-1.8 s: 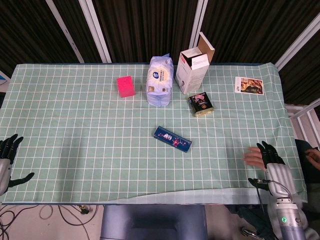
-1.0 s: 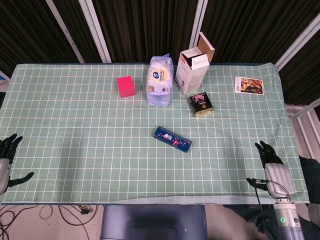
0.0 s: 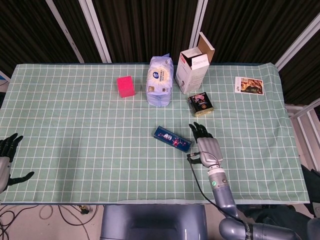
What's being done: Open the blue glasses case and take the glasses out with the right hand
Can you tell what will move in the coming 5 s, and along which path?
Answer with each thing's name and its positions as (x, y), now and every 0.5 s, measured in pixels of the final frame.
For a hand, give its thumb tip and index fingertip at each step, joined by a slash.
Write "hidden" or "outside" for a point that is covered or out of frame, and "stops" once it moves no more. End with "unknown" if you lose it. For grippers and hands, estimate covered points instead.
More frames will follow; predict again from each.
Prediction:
right robot hand: (187, 158)/(190, 125) (185, 154)/(187, 121) (185, 150)/(186, 118) (184, 147)/(185, 116) (181, 146)/(182, 115) (171, 151)/(167, 122) (166, 149)/(160, 127) (162, 148)/(157, 129) stops

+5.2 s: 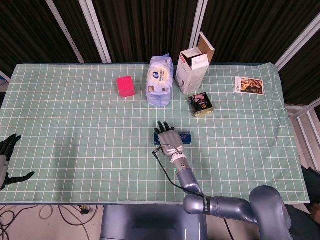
blue glasses case: (173, 138) (173, 138) (173, 136) (171, 130) (171, 130) (171, 130) (165, 136) (161, 151) (178, 159) (186, 155) (189, 152)
wire-rimmed glasses: hidden hidden (173, 138) (173, 138) (173, 138) (173, 138) (169, 144) (170, 152) (182, 150) (186, 145) (187, 143)
right robot hand: (162, 146)/(154, 129) (162, 145)/(157, 128) (164, 135)/(163, 116) (167, 134)/(165, 109) (175, 149)/(169, 127) (169, 152)/(163, 133) (164, 162)/(159, 145) (172, 177)/(166, 163) (197, 170)/(194, 157) (201, 158)/(200, 147) (200, 156)/(199, 143)

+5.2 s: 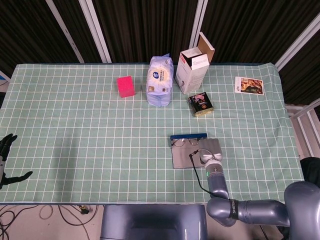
blue glasses case: (190, 151) (190, 151) (190, 151) (190, 151) (190, 151) (190, 151) (190, 152) (190, 152) (189, 152) (186, 149) (182, 144)
wire-rimmed glasses: (187, 142) (187, 142) (187, 142) (187, 142) (187, 142) (187, 142) (187, 143) (187, 143) (186, 143) (182, 140) (179, 137)
right robot hand: (199, 155)/(198, 142) (196, 145)/(194, 127) (193, 143)/(191, 125) (192, 142)/(190, 127) (192, 142)/(190, 127) (191, 142)/(190, 128) (190, 142)/(189, 128) (190, 142)/(189, 128) (189, 141)/(189, 128) (186, 138)/(185, 125) (182, 135)/(183, 122)

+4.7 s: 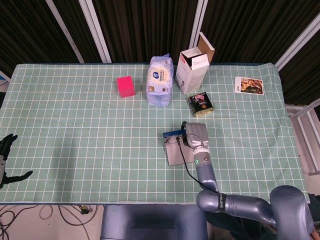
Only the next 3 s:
blue glasses case: (183, 146) (181, 143) (179, 140) (181, 140) (181, 136) (179, 132) (178, 133)
wire-rimmed glasses: (180, 138) (178, 136) (177, 136) (180, 152) (182, 162) stops
right robot hand: (183, 136)/(183, 123) (182, 134)/(182, 121) (181, 131)/(181, 120) (182, 130)/(182, 119) (182, 126)/(182, 113) (180, 126)/(182, 103) (200, 145)/(202, 115)

